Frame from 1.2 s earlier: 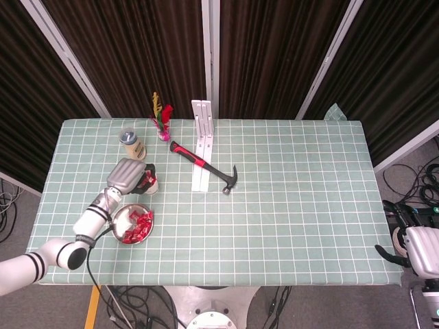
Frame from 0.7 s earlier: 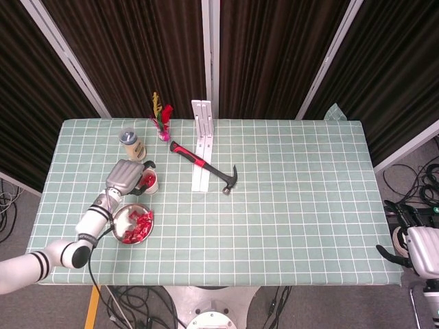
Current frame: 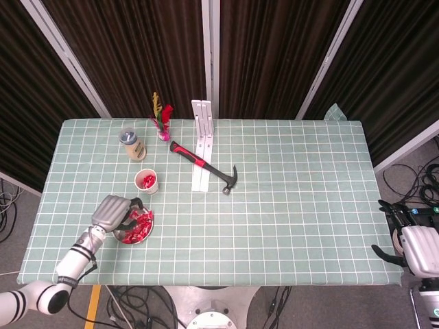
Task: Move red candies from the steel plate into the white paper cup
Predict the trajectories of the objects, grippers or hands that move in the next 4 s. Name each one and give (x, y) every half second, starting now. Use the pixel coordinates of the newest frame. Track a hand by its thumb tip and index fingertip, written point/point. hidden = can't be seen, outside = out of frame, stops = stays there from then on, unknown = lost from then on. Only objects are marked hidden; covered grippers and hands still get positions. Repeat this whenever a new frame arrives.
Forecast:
red wrapped candy: (145, 218) (145, 218) (146, 218) (144, 217) (142, 197) (144, 181) stops
left robot hand: (136, 221)/(142, 208) (143, 221)/(148, 212) (146, 222)/(149, 213) (143, 221)/(145, 212) (140, 201)/(142, 193) (144, 185)/(145, 176) (139, 182)/(141, 168) (114, 187)/(117, 165) (56, 210)/(51, 181)
right robot hand: (372, 245)/(379, 201) (374, 246)/(381, 201) (375, 246)/(381, 201) (373, 246)/(380, 200) (373, 245)/(379, 201) (375, 245)/(382, 200) (376, 245)/(383, 200) (375, 244)/(383, 199) (379, 242)/(389, 196)

